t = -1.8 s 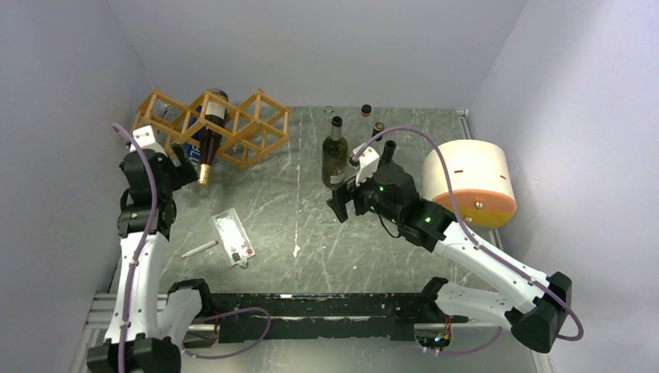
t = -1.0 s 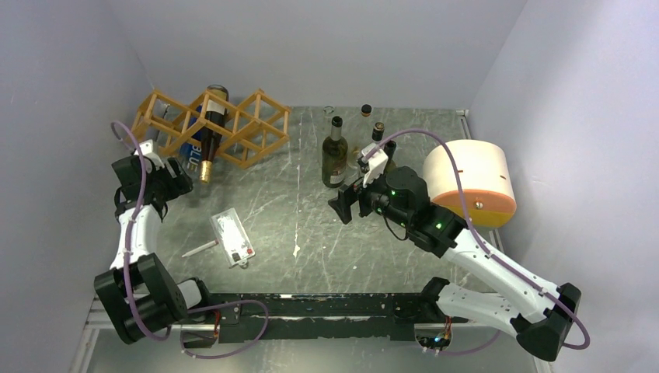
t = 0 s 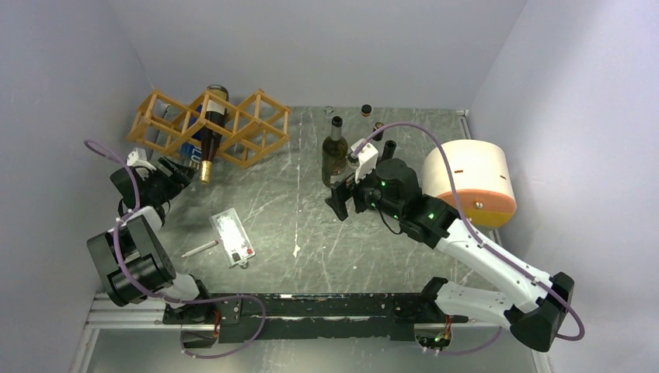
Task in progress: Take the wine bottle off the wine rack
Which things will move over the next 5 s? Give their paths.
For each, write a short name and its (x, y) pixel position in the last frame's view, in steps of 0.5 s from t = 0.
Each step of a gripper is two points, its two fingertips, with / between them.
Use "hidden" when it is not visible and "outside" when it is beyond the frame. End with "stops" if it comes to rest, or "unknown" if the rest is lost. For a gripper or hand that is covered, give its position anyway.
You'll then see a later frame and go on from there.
blue square glass bottle: (193, 146) (193, 146) (193, 146) (193, 146) (193, 146) (192, 150) (192, 156) (192, 165) (192, 175) (192, 182) (192, 189)
robot's left gripper: (182, 182)/(197, 170) (184, 180)/(199, 169) (181, 186)/(196, 173) (179, 180)/(193, 167) (184, 176)/(196, 166) (185, 176)/(194, 168) (184, 186)/(193, 177) (187, 198)/(195, 187) (191, 209)/(199, 197) (194, 216)/(201, 203) (195, 222)/(201, 207)
robot's right gripper: (326, 199)/(352, 179) (324, 201)/(349, 179) (325, 200)/(349, 179) (325, 201)/(348, 179) (324, 202)/(347, 180) (323, 202)/(347, 180) (323, 204)/(346, 182) (322, 206)/(344, 183) (320, 209)/(341, 186) stops

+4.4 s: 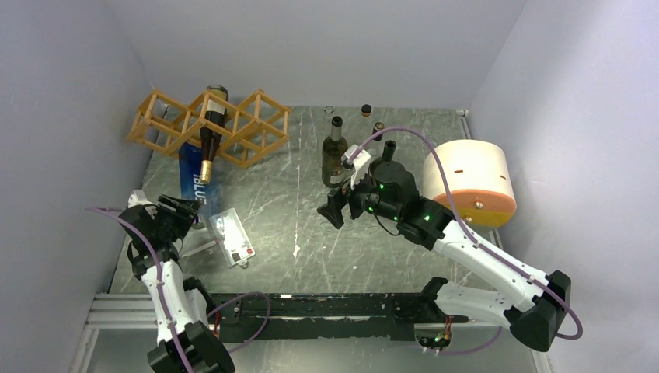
blue square glass bottle: (193, 180) (192, 188) (192, 195) (198, 200) (204, 205) (206, 208) (206, 206) (217, 198) (236, 185) (256, 178) (290, 189)
robot's left gripper: (193, 215)/(200, 202) (194, 220)/(200, 205) (195, 229)/(201, 213) (197, 228)/(205, 211) (201, 231)/(208, 213) (201, 229)/(208, 210) (200, 226)/(207, 207) (189, 219)/(202, 187) (159, 187)/(185, 162) (148, 158)/(182, 140) (185, 115)/(216, 108)
robot's right gripper: (318, 209)/(340, 186) (317, 210)/(337, 188) (315, 211)/(335, 189) (277, 241)/(292, 212) (235, 245)/(242, 211) (208, 240)/(213, 206) (196, 226)/(204, 201) (198, 224)/(209, 199) (216, 209)/(229, 189) (249, 174)/(265, 159) (279, 180)/(296, 166)

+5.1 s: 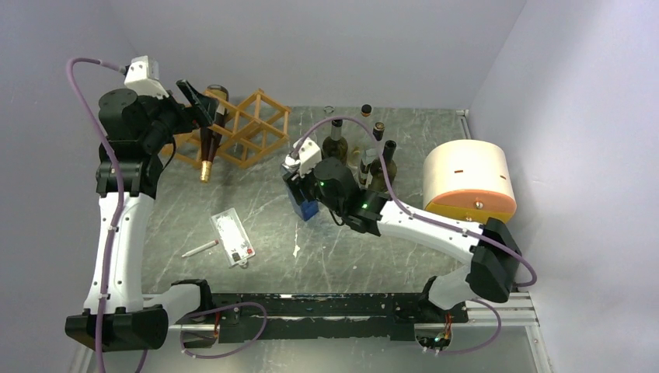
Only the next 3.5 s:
blue square glass bottle: (301, 193) (329, 192) (338, 186) (344, 180) stops
robot's left gripper: (187, 105)/(218, 100) (201, 124)/(230, 123) (203, 121)/(231, 121) (204, 121)/(232, 122) (205, 121)/(232, 122) (206, 121)/(233, 122) (212, 122)/(240, 124) (213, 122)/(243, 125)
robot's right gripper: (288, 181)/(305, 167) (316, 176)/(336, 165) (332, 170)/(353, 162) (335, 164)/(356, 157) (336, 164)/(356, 157) (332, 161)/(360, 152) (336, 152)/(367, 142) (357, 148)/(393, 138)

